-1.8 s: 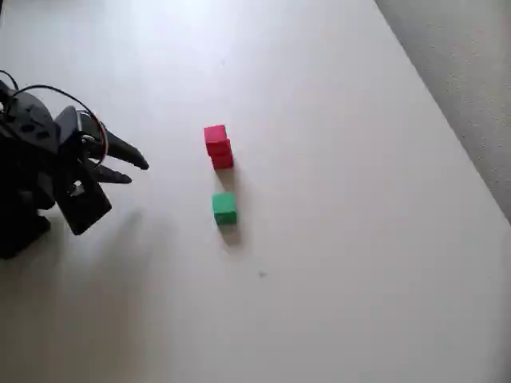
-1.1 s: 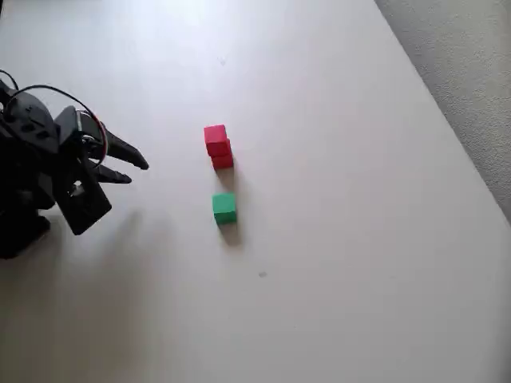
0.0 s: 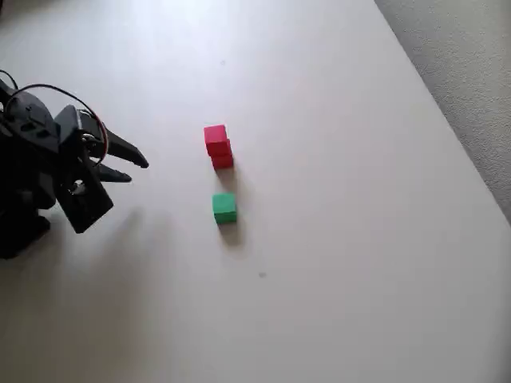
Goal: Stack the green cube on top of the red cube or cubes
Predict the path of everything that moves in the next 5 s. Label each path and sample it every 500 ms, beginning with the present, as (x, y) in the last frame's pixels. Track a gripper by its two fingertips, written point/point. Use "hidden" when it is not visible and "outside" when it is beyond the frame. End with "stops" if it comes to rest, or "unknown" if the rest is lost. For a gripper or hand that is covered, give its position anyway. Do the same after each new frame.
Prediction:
green cube: (224, 208) (224, 208) (224, 208) (225, 208) (219, 208) (211, 209) (211, 210) (209, 210) (204, 211) (200, 213) (198, 213)
black robot gripper: (148, 166)/(131, 180) (181, 179)/(156, 192) (215, 193)/(182, 203) (237, 204)/(202, 213) (238, 205)/(205, 213) (233, 198)/(197, 205) (233, 194)/(198, 203) (232, 202)/(202, 211) (225, 205)/(195, 213) (218, 208)/(189, 215) (216, 210)/(187, 216)

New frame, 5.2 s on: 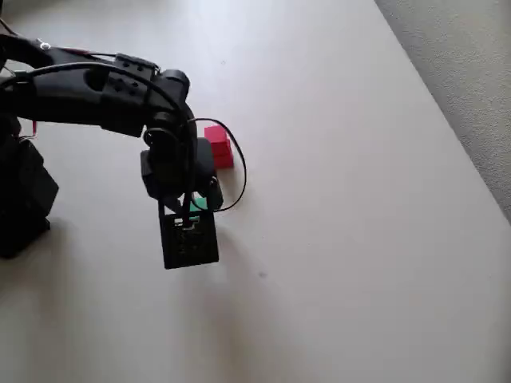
green cube: (198, 213) (193, 216) (189, 157) (193, 116) (204, 118) (210, 123) (212, 124) stops
black robot gripper: (217, 211)/(187, 217) (208, 215)/(183, 220) (203, 156)/(178, 161) (207, 114)/(182, 120) (217, 115)/(192, 122) (222, 120)/(198, 127) (227, 119)/(199, 127) (231, 116)/(199, 125) (235, 113)/(199, 124) (174, 122)/(156, 129) (132, 150)/(129, 153)

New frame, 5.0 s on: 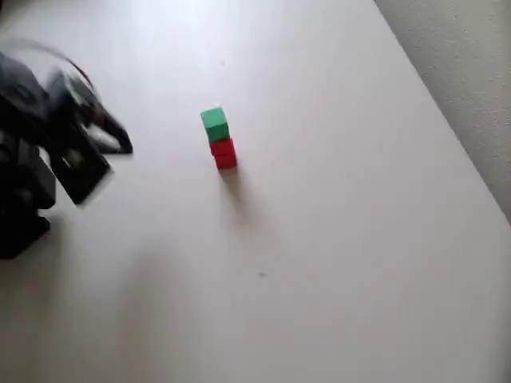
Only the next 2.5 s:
black robot gripper: (132, 150)/(129, 153) (137, 174)/(134, 178) stops

